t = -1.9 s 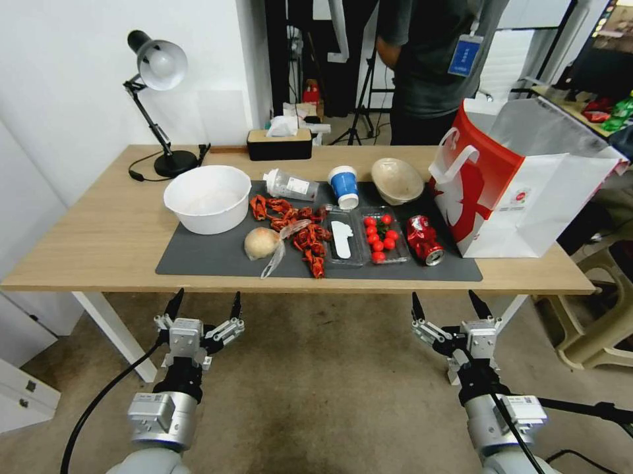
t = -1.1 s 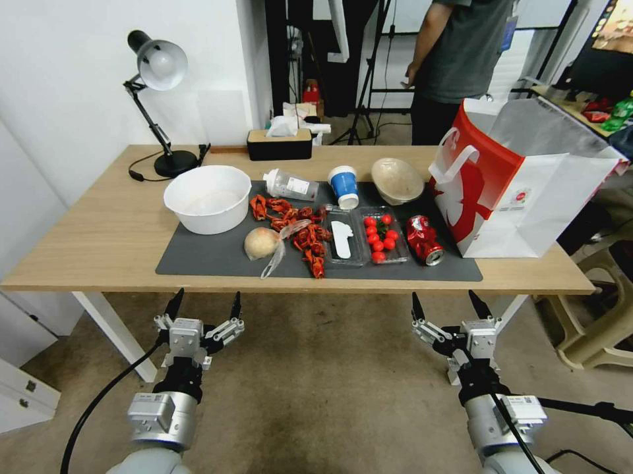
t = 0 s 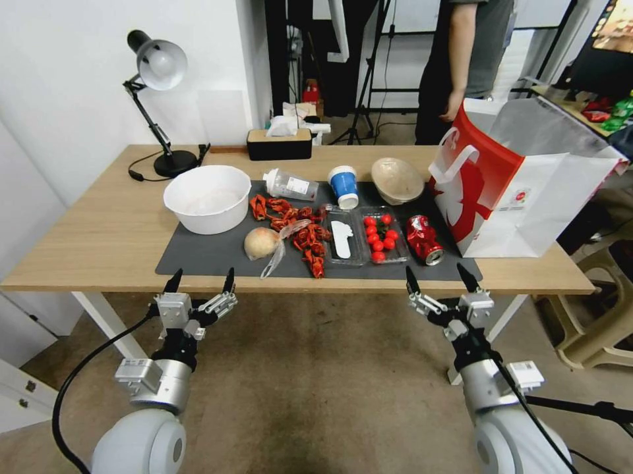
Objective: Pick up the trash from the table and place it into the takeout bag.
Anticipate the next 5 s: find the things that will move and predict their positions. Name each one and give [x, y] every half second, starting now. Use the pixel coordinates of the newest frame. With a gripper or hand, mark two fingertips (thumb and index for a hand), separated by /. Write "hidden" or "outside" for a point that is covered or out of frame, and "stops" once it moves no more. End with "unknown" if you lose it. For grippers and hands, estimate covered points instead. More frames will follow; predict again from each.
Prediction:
crushed red soda can: [424, 240] [424, 240] [424, 240] [424, 240] [424, 240] [425, 238] [429, 231] [428, 199] [463, 142] [493, 110] [497, 99]
person's hand: [451, 118]/[441, 119] [458, 115]/[448, 117] [455, 114]/[445, 116] [453, 116]/[443, 118] [452, 116]/[442, 118] [451, 117]/[442, 119] [457, 119]/[449, 124] [454, 127]/[445, 131] [451, 131]/[442, 136] [457, 121]/[449, 127] [454, 121]/[445, 125]
robot's right gripper: [459, 265]/[409, 267] [459, 225]/[416, 230] [460, 228]/[419, 230] [447, 233]/[408, 234] [451, 239]/[411, 240] [446, 243]/[412, 243] [439, 246]/[418, 245] [427, 211]/[406, 215] [487, 143]/[461, 146] [503, 121]/[477, 123] [531, 89]/[502, 89]

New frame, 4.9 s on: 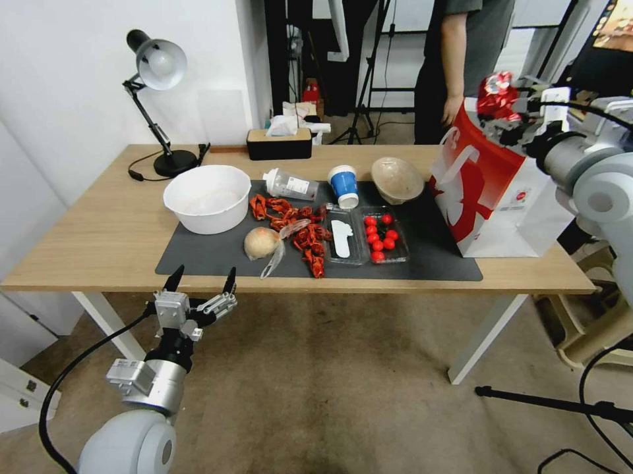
robot's left gripper: [185, 267]/[234, 269] [185, 267]/[235, 269] [184, 266]/[233, 268] [185, 266]/[234, 268] [186, 265]/[235, 268] [183, 268]/[232, 270] [186, 273]/[234, 277] [194, 282]/[241, 287] [195, 286]/[241, 291] [192, 286]/[238, 290] [190, 283]/[237, 287]
robot's right gripper: [512, 109]/[485, 111] [584, 68]/[529, 65] [585, 68]/[526, 63] [579, 76]/[521, 71] [549, 82]/[494, 80] [478, 162]/[428, 167] [502, 249]/[450, 250] [496, 296]/[448, 291] [490, 297]/[443, 292] [476, 287]/[430, 283] [433, 224]/[392, 221]

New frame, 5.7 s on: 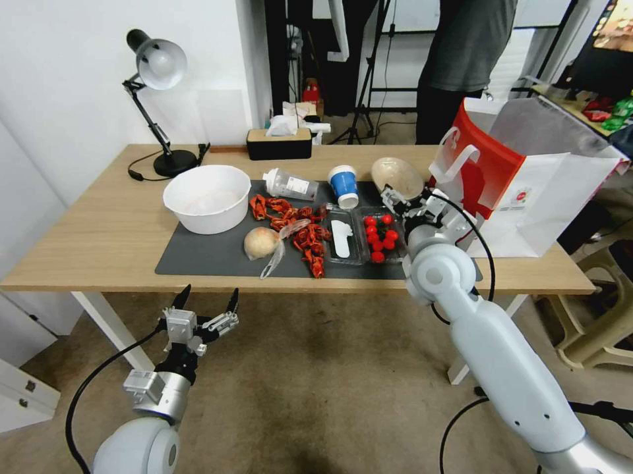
beige paper bowl: [397, 181] [397, 181] [397, 181] [396, 180] [391, 179] [386, 178] [383, 172] [386, 146] [399, 101] [504, 56] [536, 82]
robot's right gripper: [418, 206]/[389, 182] [418, 200]/[399, 168] [412, 209]/[394, 178] [401, 207]/[383, 177] [398, 204]/[381, 178] [394, 199]/[387, 187] [398, 188]/[398, 187] [402, 159]/[401, 159] [400, 113]/[399, 112] [544, 69]/[542, 68] [580, 91]/[567, 88]

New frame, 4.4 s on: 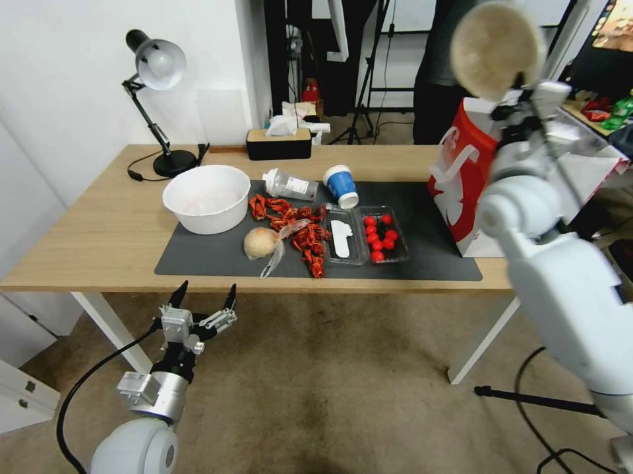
beige paper bowl: [497, 51] [530, 77] hidden hidden hidden hidden hidden hidden hidden hidden hidden
person's hand: outside outside outside outside outside outside outside [497, 72]/[492, 87] outside [407, 83]/[401, 86] [408, 81]/[402, 84]
robot's left gripper: [187, 281]/[233, 284] [195, 283]/[240, 286] [194, 282]/[238, 285] [193, 281]/[238, 284] [195, 281]/[240, 285] stops
robot's right gripper: [494, 75]/[493, 75] [576, 86]/[570, 84] [588, 103]/[547, 93] [584, 99]/[524, 85] [494, 123]/[441, 121] [470, 228]/[421, 230] [463, 280]/[415, 282] [453, 287]/[407, 289] [447, 289]/[401, 291] [433, 258]/[389, 259] [411, 191]/[371, 193]

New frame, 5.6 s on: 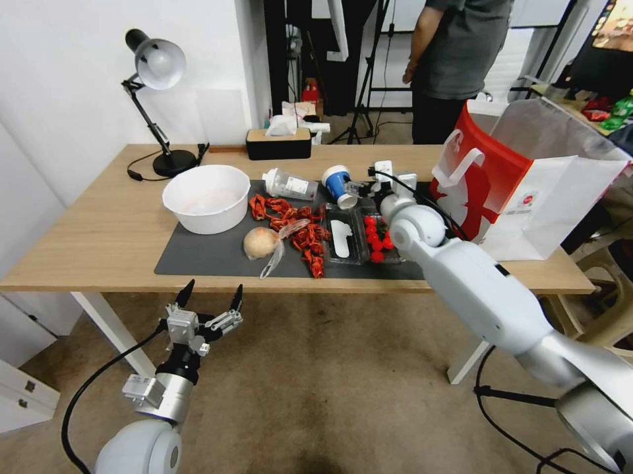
blue paper cup with white lid: [339, 187] [339, 186] [339, 186] [351, 168] [365, 146] [401, 124] [462, 114] [540, 93] hidden hidden hidden
robot's right gripper: [378, 170]/[343, 174] [366, 177]/[333, 184] [364, 183]/[331, 191] [360, 185]/[336, 190] [365, 172]/[353, 174] [405, 128]/[399, 129] [461, 121]/[457, 122] [548, 89]/[543, 89] [567, 107]/[538, 106] [572, 112]/[510, 109] [563, 97]/[498, 94]

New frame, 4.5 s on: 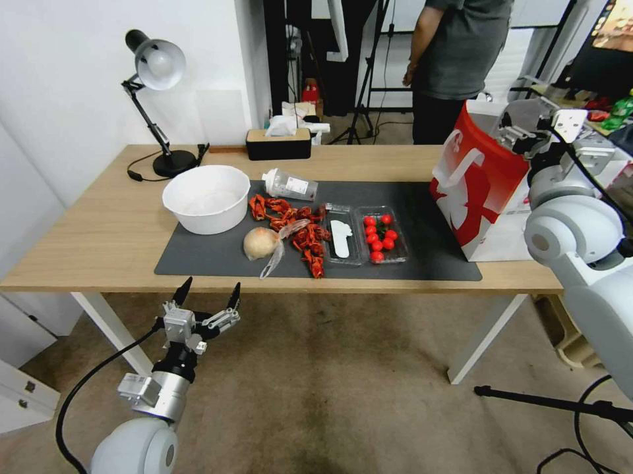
robot's left gripper: [193, 278]/[239, 284] [192, 279]/[238, 284] [189, 279]/[236, 284] [191, 282]/[237, 287] [192, 285]/[238, 290] [192, 286]/[238, 292] [194, 286]/[239, 291] [198, 265]/[242, 274] [231, 226]/[270, 241] [242, 228]/[279, 239] [248, 233]/[282, 241]
robot's right gripper: [572, 112]/[510, 109] [563, 97]/[498, 94] [520, 164]/[464, 159] [477, 261]/[429, 256] [447, 288]/[403, 286] [440, 291]/[396, 290] [439, 293]/[395, 292] [430, 288]/[387, 289] [430, 291]/[386, 293] [433, 297]/[388, 299] [437, 299]/[391, 300]

